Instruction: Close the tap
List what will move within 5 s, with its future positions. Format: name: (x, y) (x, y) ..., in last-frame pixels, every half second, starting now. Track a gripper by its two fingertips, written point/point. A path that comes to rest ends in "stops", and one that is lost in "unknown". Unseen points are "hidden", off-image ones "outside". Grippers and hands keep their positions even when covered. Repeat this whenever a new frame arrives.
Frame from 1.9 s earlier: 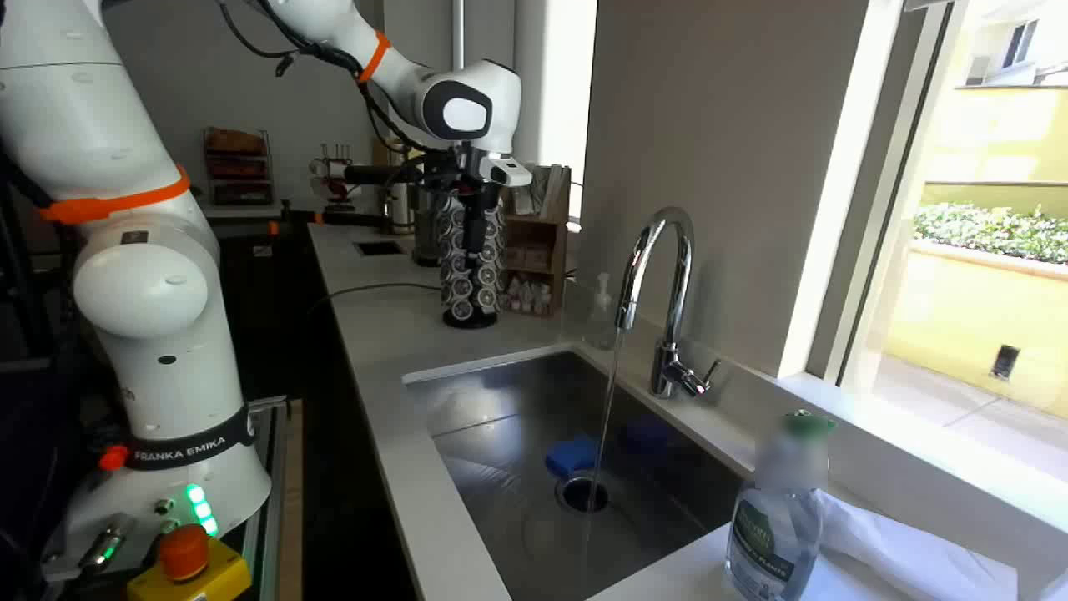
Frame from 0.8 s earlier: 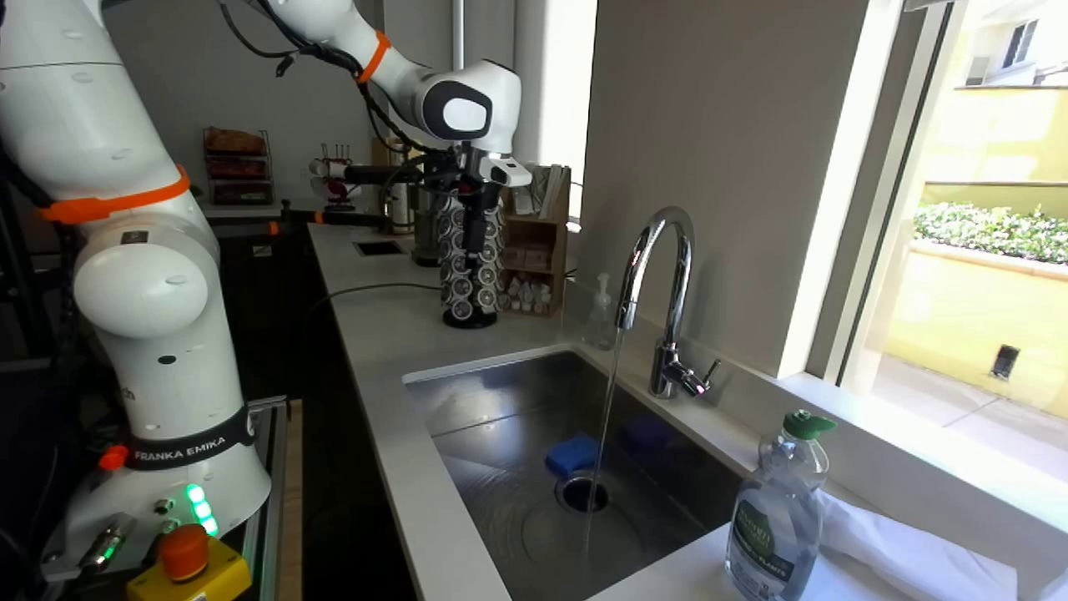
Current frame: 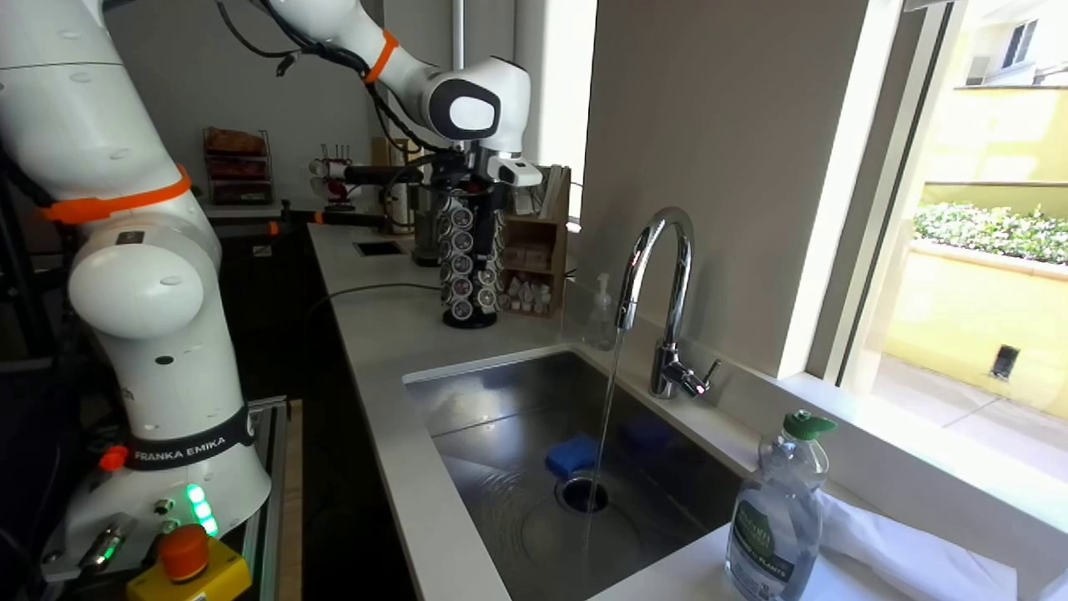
gripper: (480, 270)/(480, 253) (535, 268)/(543, 247) (565, 241)/(580, 219) (615, 201)/(621, 181) (651, 177)/(649, 159) (656, 194)/(658, 174) (677, 229)/(678, 210) (732, 232)/(710, 213) (773, 254)/(728, 239) (778, 258)/(731, 243) (778, 281)/(726, 265)

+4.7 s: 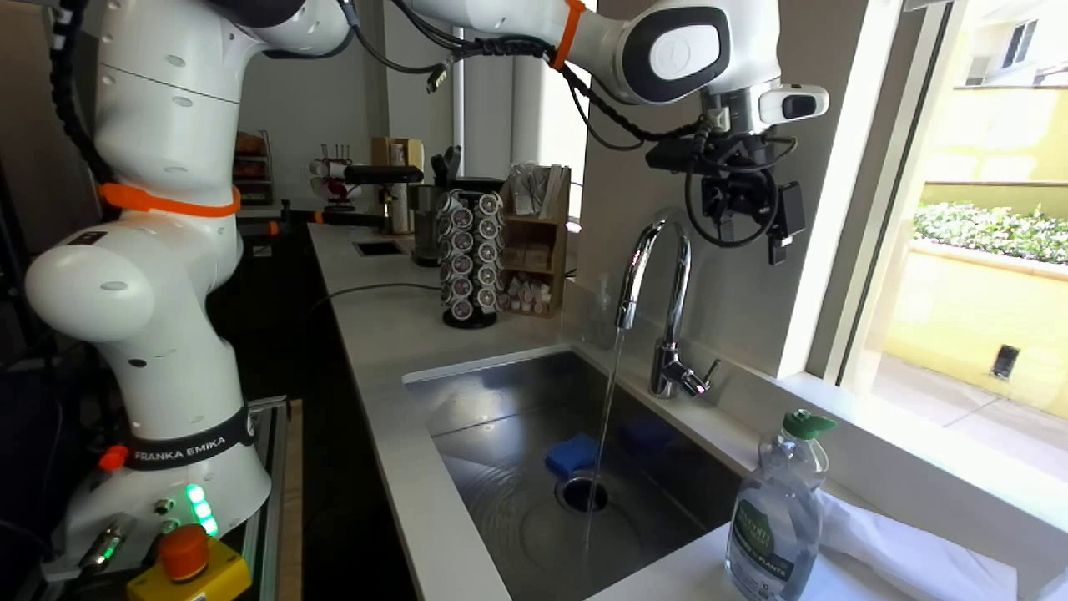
gripper: (777, 263)/(729, 249) (784, 297)/(728, 280) (766, 318)/(713, 295) (764, 328)/(713, 303) (764, 332)/(714, 306) (760, 347)/(712, 318) (773, 377)/(725, 344) (760, 387)/(715, 354) (748, 381)/(705, 348) (739, 377)/(700, 347) (719, 370)/(705, 358)

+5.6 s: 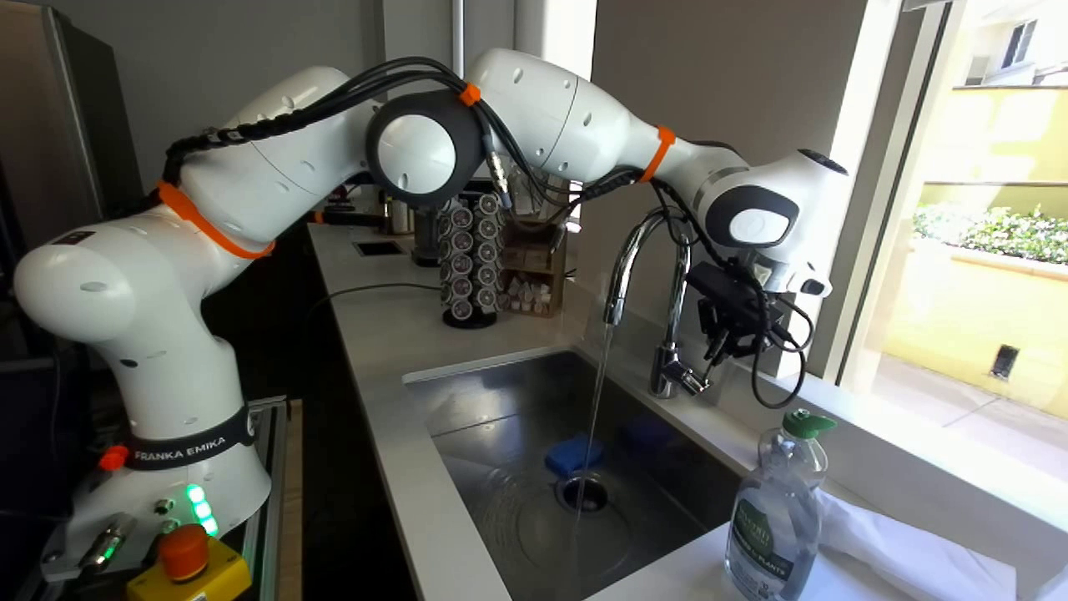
gripper: (715, 366)/(710, 362) (714, 364)/(709, 360) (709, 359)/(703, 355) (701, 364)/(695, 361) (693, 369)/(687, 365) (702, 366)/(683, 357) (722, 364)/(676, 343) (743, 348)/(690, 329) (768, 312)/(710, 295) (770, 265)/(708, 253) (753, 234)/(687, 226)

